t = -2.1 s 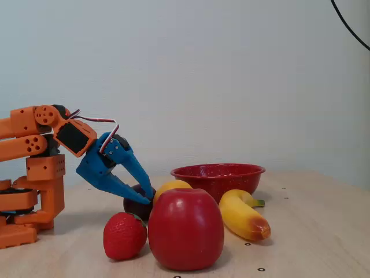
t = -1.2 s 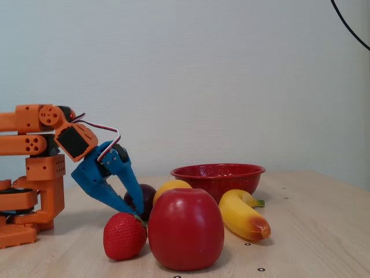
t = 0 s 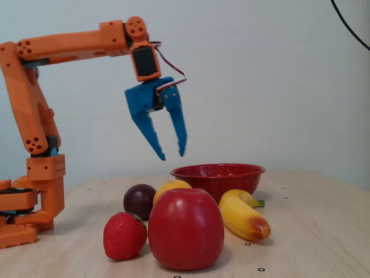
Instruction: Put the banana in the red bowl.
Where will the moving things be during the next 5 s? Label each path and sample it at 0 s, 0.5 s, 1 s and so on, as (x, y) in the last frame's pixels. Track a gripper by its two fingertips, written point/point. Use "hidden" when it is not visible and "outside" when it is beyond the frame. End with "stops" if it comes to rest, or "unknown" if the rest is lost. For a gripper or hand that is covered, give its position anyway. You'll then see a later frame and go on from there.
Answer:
yellow banana: (243, 214) (243, 214) (243, 214) (243, 214) (243, 214) (243, 214) (243, 214) (242, 214) (238, 214) (235, 214) (236, 203)
blue robot gripper: (164, 160)/(182, 156) (178, 176)/(234, 157) (198, 189)/(268, 160) (211, 202)/(282, 174) (211, 213)/(289, 185) (211, 219)/(290, 194) (215, 218)/(282, 205) (212, 218)/(265, 214) (207, 218)/(251, 215) (207, 217)/(247, 215) (211, 207)/(249, 205)

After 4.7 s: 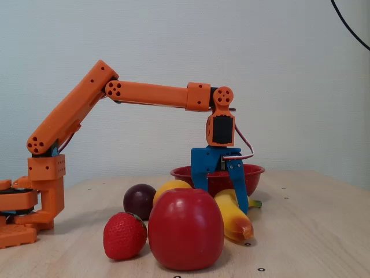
yellow banana: (234, 214) (238, 196) (239, 193) (238, 163) (234, 137) (219, 141) (210, 153) (206, 164) (217, 165) (211, 163) (212, 164)
blue robot gripper: (207, 217)/(245, 215) (214, 200)/(251, 199) (214, 199)/(251, 200) (218, 174)/(251, 163) (217, 152)/(246, 131) (201, 154)/(227, 135) (194, 164)/(218, 149) (204, 168)/(224, 155) (202, 125)/(206, 121) (164, 152)/(168, 147) (147, 189)/(149, 183)

